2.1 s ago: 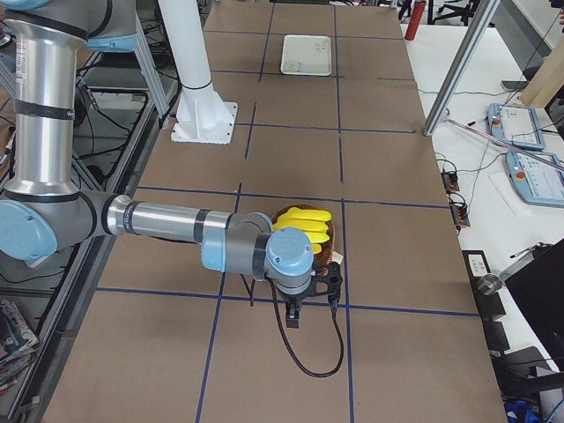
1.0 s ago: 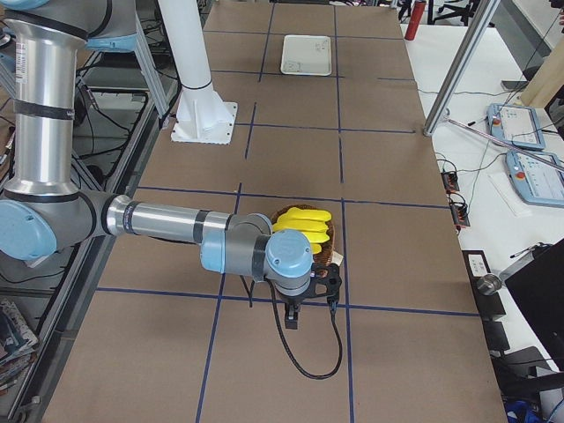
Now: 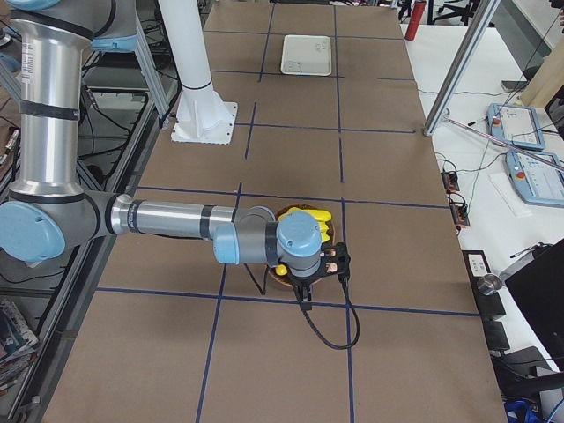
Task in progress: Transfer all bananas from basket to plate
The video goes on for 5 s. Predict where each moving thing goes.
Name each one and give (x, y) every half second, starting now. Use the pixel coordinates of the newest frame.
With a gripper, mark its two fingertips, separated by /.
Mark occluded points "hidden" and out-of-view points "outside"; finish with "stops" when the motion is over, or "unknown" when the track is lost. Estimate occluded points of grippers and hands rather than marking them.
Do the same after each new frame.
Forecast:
robot's right gripper: (311, 254)/(315, 285) (315, 225)/(321, 253) (322, 193)/(327, 217) (319, 179)/(322, 199) (310, 192)/(312, 210) (300, 197)/(303, 214) (297, 201)/(300, 215) (295, 206)/(298, 219) stops

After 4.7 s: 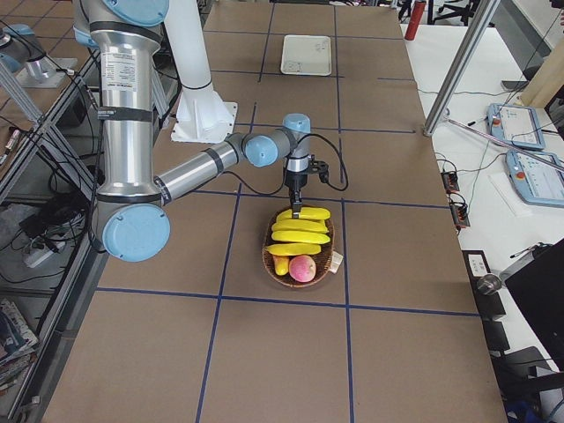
short yellow banana: (303, 213) (302, 209) (303, 178) (303, 144) (304, 110) (303, 96) (302, 88) (302, 84) (301, 80) stops
robot's left gripper: outside outside outside outside (332, 0)/(332, 3) (342, 17)/(346, 17) (336, 48)/(342, 45) (329, 60)/(334, 53) (314, 75)/(318, 68) (307, 83)/(311, 77) (306, 84)/(308, 79)
robot's right gripper: (293, 210)/(295, 218) (293, 206)/(295, 213) (287, 178)/(290, 185) (295, 127)/(298, 135) (296, 104)/(298, 112) (293, 91)/(294, 99) (292, 85)/(294, 93) (292, 82)/(294, 90) (292, 77)/(294, 85) stops

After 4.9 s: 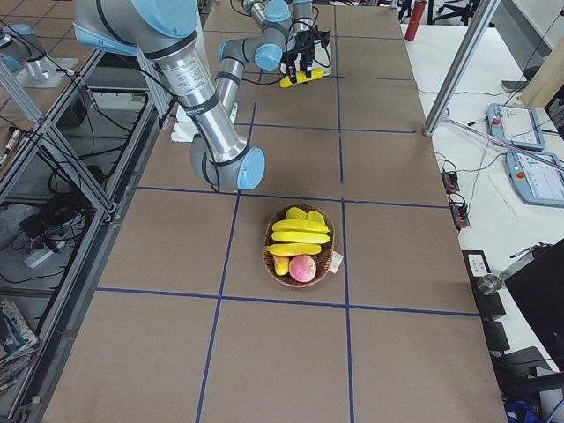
short yellow banana: (302, 77) (302, 77) (309, 77) (317, 77) (320, 70) (315, 53) (311, 42) stops
robot's left gripper: (306, 84)/(309, 78) (306, 83)/(307, 80) (307, 83)/(308, 80) (315, 86)/(318, 84) (329, 76)/(333, 76) (320, 56)/(324, 58) (312, 45)/(314, 48) (313, 40)/(314, 44) (312, 39)/(314, 43) (311, 38)/(314, 43) (311, 33)/(316, 41)
robot's right gripper: (293, 74)/(294, 82) (293, 74)/(294, 82) (291, 68)/(294, 82) (287, 60)/(291, 79) (287, 66)/(290, 85) (292, 75)/(294, 94) (295, 79)/(297, 98) (296, 80)/(297, 98) (296, 80)/(297, 98) (296, 80)/(298, 98) (301, 92)/(302, 110)

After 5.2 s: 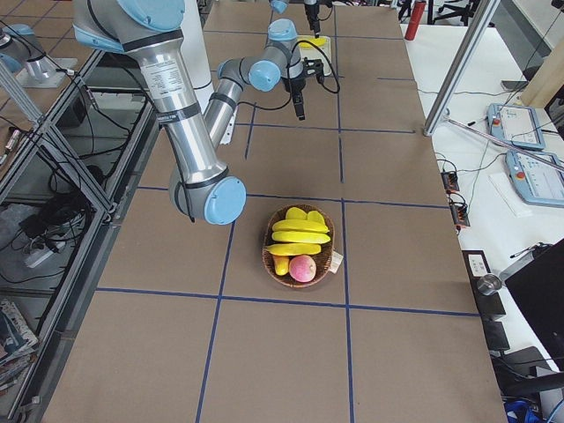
long yellow banana: (300, 226) (300, 226) (300, 226) (300, 226) (300, 226) (300, 226) (300, 226) (300, 226) (300, 226) (301, 225) (303, 213)
robot's right gripper: (300, 102)/(302, 119) (294, 131)/(295, 149) (291, 163)/(290, 180) (291, 184)/(289, 200) (293, 200)/(292, 214) (292, 209)/(291, 223) (291, 213)/(290, 227) (292, 216)/(291, 229) (292, 221)/(291, 230) (292, 222)/(292, 230) (297, 219)/(297, 225)

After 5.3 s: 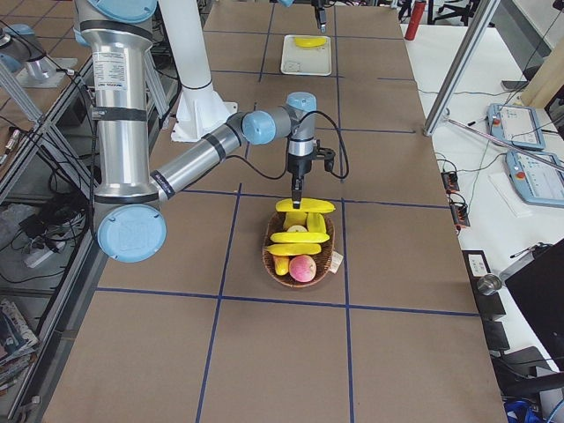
long yellow banana: (305, 205) (306, 158) (306, 113) (303, 105) (300, 97) (296, 88) (295, 87) (294, 86) (298, 88) (301, 89) (304, 80)
robot's left gripper: (321, 29)/(324, 33) (323, 31)/(326, 34) (325, 48)/(328, 49) (323, 58)/(328, 55) (309, 78)/(315, 73) (305, 84)/(312, 78) (301, 87)/(308, 82) (300, 91)/(304, 88) (301, 91)/(303, 90) (307, 91)/(309, 90) (313, 82)/(316, 83)
robot's right gripper: (297, 202)/(296, 209) (305, 149)/(306, 157) (299, 111)/(301, 118) (291, 98)/(293, 105) (289, 90)/(291, 97) (289, 87)/(291, 94) (287, 85)/(289, 92) (287, 85)/(289, 92) (287, 85)/(288, 89) (283, 73)/(288, 88) (282, 76)/(287, 94)

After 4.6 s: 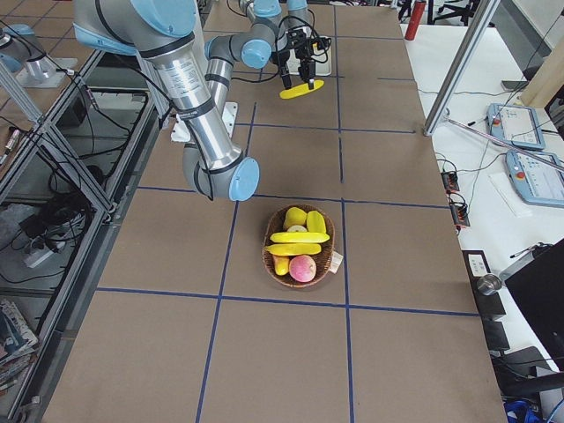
long yellow banana: (301, 89) (305, 77) (309, 60) (311, 50) stops
robot's left gripper: (309, 91)/(311, 90) (313, 78)/(316, 80) (316, 62)/(318, 65) (319, 47)/(321, 50) (318, 47)/(320, 50) (316, 48)/(318, 51) (317, 46)/(320, 53) (318, 37)/(324, 46) (321, 33)/(326, 40) (322, 37)/(327, 43) (320, 44)/(325, 50)
robot's right gripper: (283, 72)/(288, 88) (282, 78)/(287, 96) (290, 91)/(293, 108) (293, 98)/(296, 115) (294, 99)/(297, 116) (295, 101)/(297, 118) (295, 100)/(297, 118) (295, 103)/(298, 121) (296, 129)/(299, 146) (303, 162)/(309, 181) (301, 191)/(306, 212)

